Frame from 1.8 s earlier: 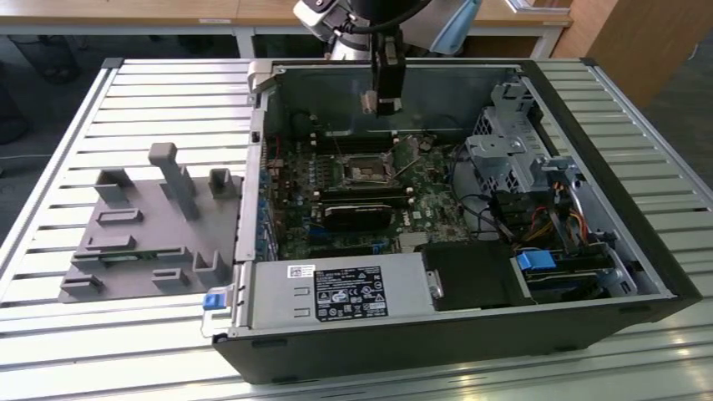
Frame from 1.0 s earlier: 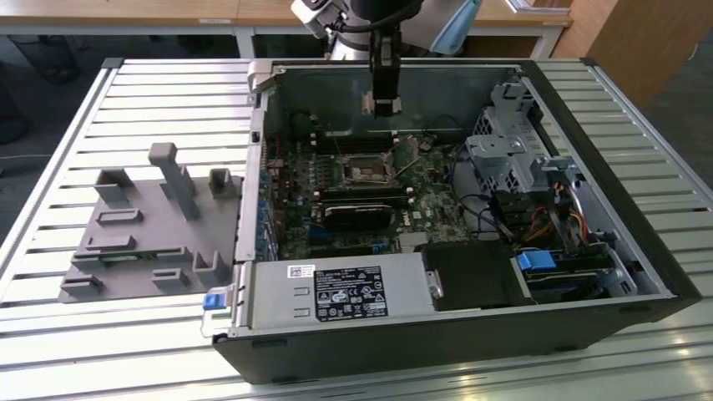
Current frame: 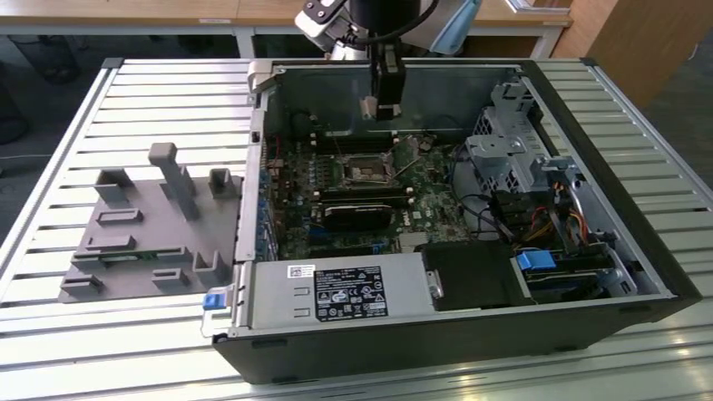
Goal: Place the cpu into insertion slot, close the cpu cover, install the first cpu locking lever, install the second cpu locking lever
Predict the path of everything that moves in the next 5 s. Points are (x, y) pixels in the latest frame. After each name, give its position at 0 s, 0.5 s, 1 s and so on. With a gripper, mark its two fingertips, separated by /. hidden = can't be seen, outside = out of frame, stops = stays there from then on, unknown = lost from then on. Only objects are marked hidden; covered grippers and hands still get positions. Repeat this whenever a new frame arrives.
silver CPU chip: (381, 107) (380, 111) (379, 115) (378, 118) (378, 121) (377, 123) (377, 126) (377, 128) (376, 130) stops
gripper: (383, 129)/(379, 108) (382, 132)/(378, 111) (381, 136)/(376, 115) (381, 139)/(375, 118) (380, 142)/(375, 121) (380, 144)/(375, 123) (379, 146)/(374, 125) (379, 147)/(374, 127) (379, 148)/(374, 128) stops

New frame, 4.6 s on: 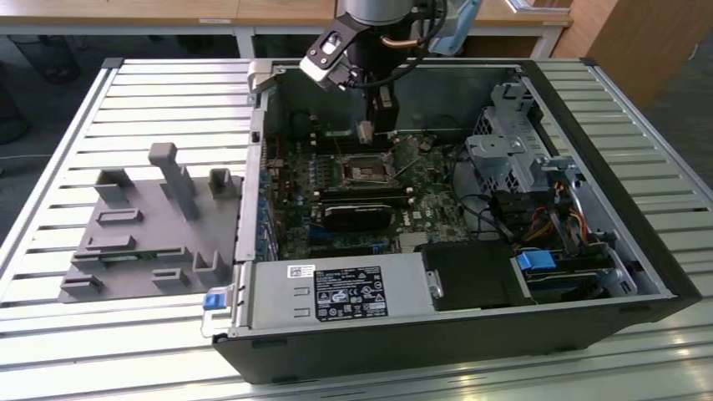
silver CPU chip: (375, 131) (375, 135) (374, 138) (373, 141) (373, 144) (372, 146) (371, 150) (371, 154) (371, 158) stops
gripper: (378, 151)/(373, 130) (377, 154)/(372, 133) (377, 157)/(372, 137) (376, 160)/(372, 140) (376, 163)/(371, 143) (375, 166)/(371, 146) (374, 169)/(371, 149) (373, 172)/(370, 153) (372, 175)/(368, 155) stops

